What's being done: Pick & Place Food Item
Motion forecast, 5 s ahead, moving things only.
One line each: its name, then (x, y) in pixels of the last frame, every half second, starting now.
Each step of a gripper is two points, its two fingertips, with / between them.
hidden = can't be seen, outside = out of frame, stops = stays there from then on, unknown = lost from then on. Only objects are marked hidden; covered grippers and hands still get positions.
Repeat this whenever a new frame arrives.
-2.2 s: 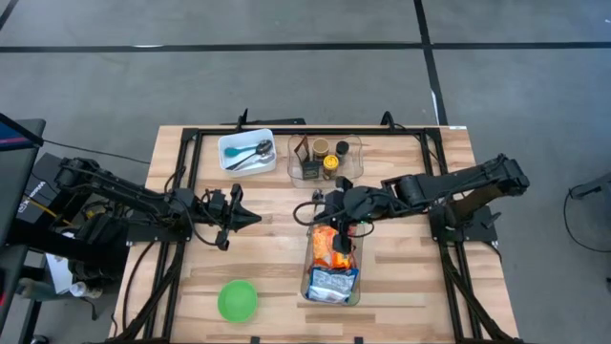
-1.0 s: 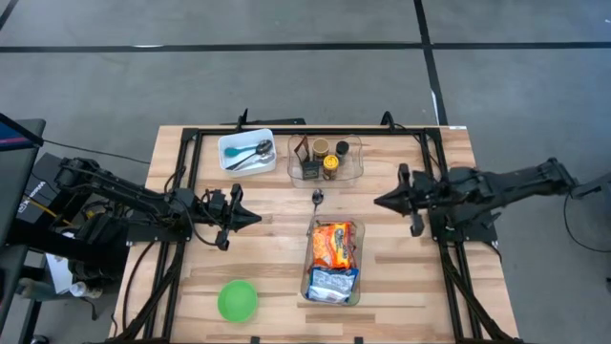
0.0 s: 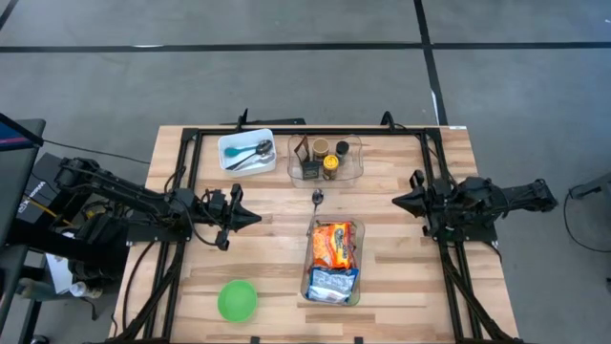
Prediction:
robot's left gripper: (262, 219)/(262, 219) (262, 219)/(262, 219) (262, 219)/(262, 219) (258, 213)/(258, 213) (264, 204)/(264, 204) (266, 201)/(266, 201) (267, 187)/(267, 187) (255, 149)/(255, 149) (286, 145)/(286, 145) (309, 153)/(309, 153) (315, 153)/(315, 153)
robot's right gripper: (393, 200)/(393, 200) (385, 207)/(385, 207) stops

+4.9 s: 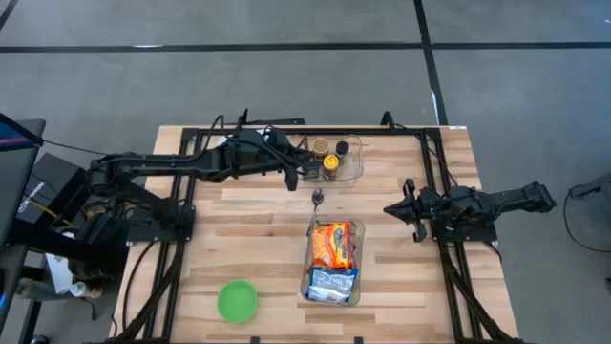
robot's left gripper: (315, 154)/(315, 154) (317, 133)/(317, 133) (318, 145)/(318, 145) (306, 172)/(306, 172) (303, 179)/(303, 179) (311, 169)/(311, 169) (309, 184)/(309, 184) (306, 190)/(306, 190) (306, 195)/(306, 195) stops

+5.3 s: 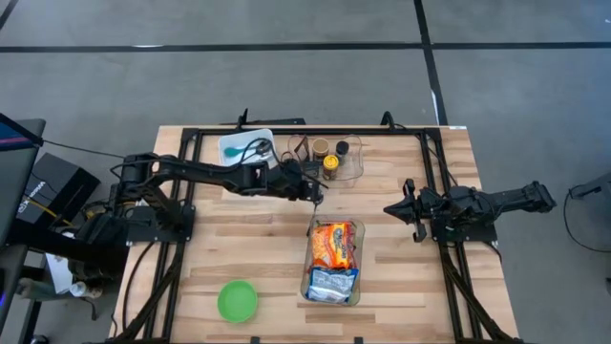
robot's left gripper: (314, 192)/(314, 192) (316, 187)/(316, 187) (323, 189)/(323, 189) (328, 198)/(328, 198) (318, 207)/(318, 207) (317, 208)/(317, 208) (316, 205)/(317, 206) stops

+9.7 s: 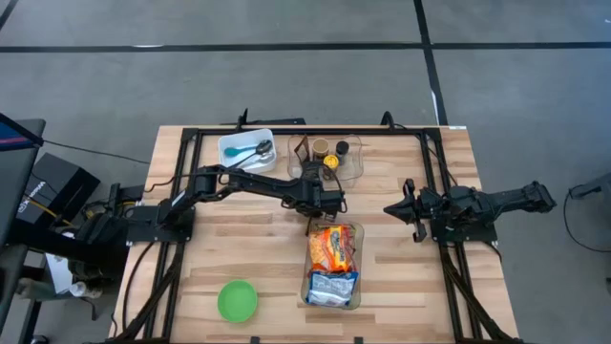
metal spoon: (312, 212) (311, 212) (310, 211) (302, 208) (299, 206) (288, 204) (276, 202) (271, 195) (271, 192) stops
robot's left gripper: (309, 208)/(312, 209) (309, 208)/(310, 209) (309, 208)/(309, 208) (302, 206)/(303, 206) (300, 202)/(301, 202) (287, 199)/(288, 199) (275, 198)/(276, 198) (274, 192)/(274, 192) stops

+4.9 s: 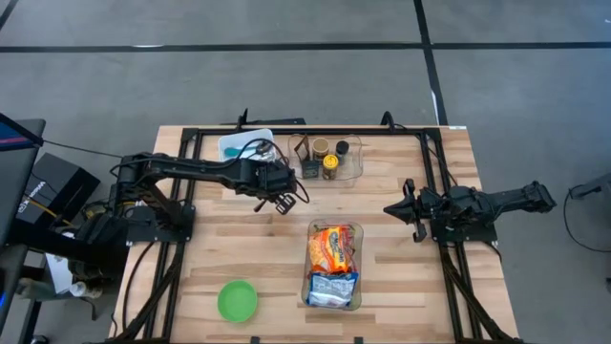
metal spoon: (272, 193) (263, 177) (253, 161) (243, 145) (243, 149) (244, 153) (246, 155) stops
robot's left gripper: (276, 189)/(276, 189) (268, 174)/(268, 174) (256, 152)/(256, 152) (248, 144)/(248, 144) (248, 145)/(248, 145) (249, 150)/(249, 150) (250, 153)/(250, 153) (251, 152)/(251, 153) (250, 152)/(251, 153) (252, 153)/(254, 156) (252, 139)/(253, 140)

